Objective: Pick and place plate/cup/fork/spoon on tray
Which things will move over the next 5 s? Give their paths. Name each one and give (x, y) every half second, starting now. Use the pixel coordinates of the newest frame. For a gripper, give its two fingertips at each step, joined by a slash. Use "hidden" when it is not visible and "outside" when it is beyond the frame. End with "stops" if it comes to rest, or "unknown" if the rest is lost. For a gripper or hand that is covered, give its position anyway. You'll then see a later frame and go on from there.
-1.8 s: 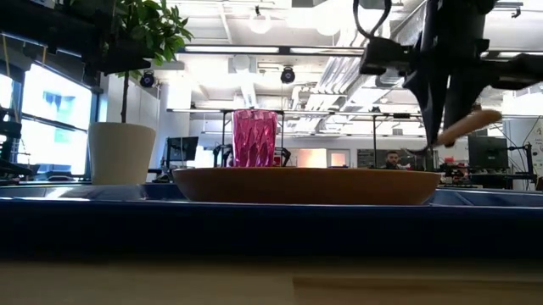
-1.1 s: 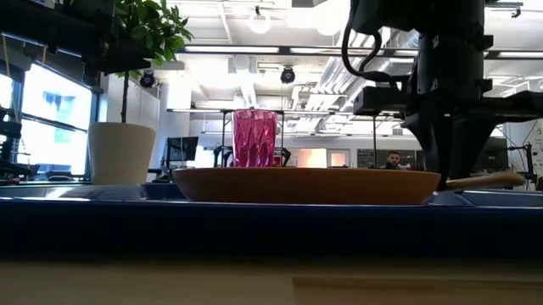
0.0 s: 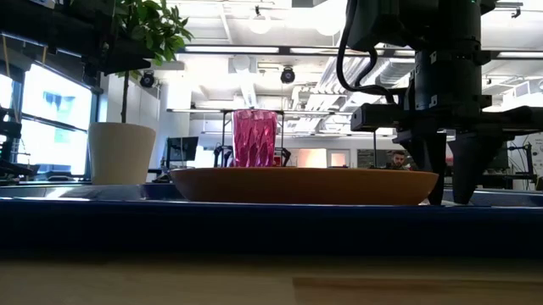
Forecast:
robot's left gripper: (152, 64)/(156, 57) (152, 64)/(156, 57) (153, 63)/(157, 56) (160, 33)/(160, 23) (179, 14)/(180, 6) (205, 27)/(210, 22) (236, 30)/(241, 26) (236, 67)/(247, 59) (240, 99)/(251, 93) (230, 110)/(242, 105) (227, 118)/(239, 112)
robot's right gripper: (437, 207)/(457, 207) (445, 204)/(466, 204) (439, 179)/(459, 180) (404, 129)/(420, 133) (377, 104)/(389, 108) (376, 81)/(385, 86) (380, 75)/(387, 79) stops

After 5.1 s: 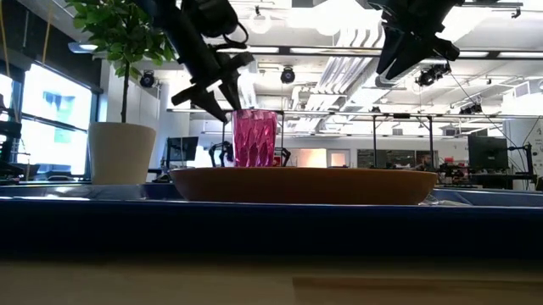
pink translucent cup: (254, 142) (250, 138) (247, 134) (243, 130) (208, 101) (173, 100) (170, 123) (174, 127) (177, 131) (176, 133) (174, 134)
robot's left gripper: (227, 121)/(240, 115) (228, 132)/(241, 128) (233, 130)/(234, 130) (228, 117)/(228, 117) (199, 87)/(199, 87) (182, 84)/(182, 84) (188, 99)/(188, 99) (189, 101)/(189, 101) (189, 107)/(189, 107) stops

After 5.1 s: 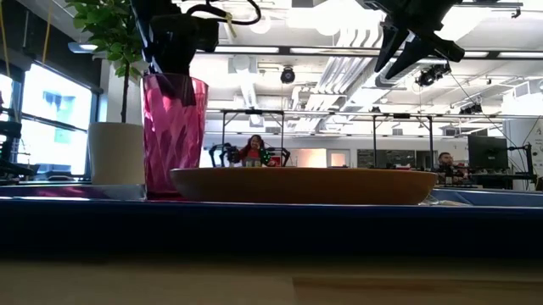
robot's left gripper: (188, 109)/(190, 106) (188, 110)/(191, 107) (192, 96)/(196, 89) (210, 57)/(214, 49) (217, 44)/(221, 35) stops
robot's right gripper: (377, 73)/(385, 78) (377, 73)/(385, 78) (377, 73)/(386, 78) (380, 69)/(389, 76) (423, 43)/(436, 52) (514, 40)/(536, 48) outside outside outside outside outside

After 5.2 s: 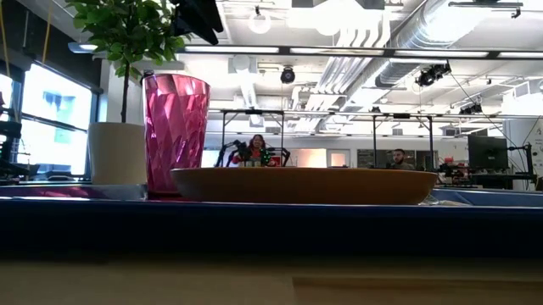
fork with wooden handle: hidden hidden hidden (484, 114) (491, 149) (495, 180) (495, 198) (492, 201) stops
robot's left gripper: (217, 45)/(221, 35) (217, 45)/(221, 35) (217, 45)/(221, 35) (217, 45)/(221, 35) (217, 45)/(221, 35) (218, 44)/(222, 35) (218, 44)/(222, 35) (218, 44)/(222, 35) (218, 44)/(222, 35) (216, 42)/(220, 32) outside
robot's right gripper: outside outside (476, 88)/(478, 88) (451, 115)/(453, 115) (456, 147)/(458, 147) (463, 176)/(465, 176) (479, 202)/(482, 202) (477, 205)/(486, 205) (477, 203)/(489, 203) (445, 162)/(456, 164) (339, 44)/(344, 51)

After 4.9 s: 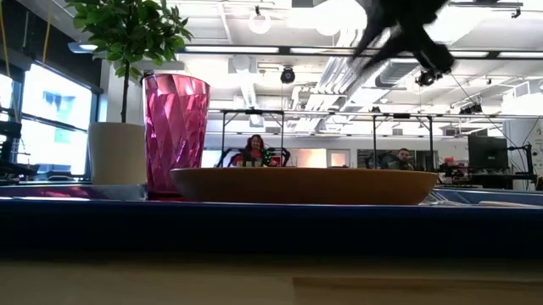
robot's left gripper: outside outside outside (94, 17)/outside (101, 45)/(79, 26) stops
robot's right gripper: (352, 70)/(358, 76) outside outside outside outside outside outside (438, 31)/(434, 38) (426, 69)/(424, 75) (427, 83)/(425, 88) (427, 83)/(425, 88)

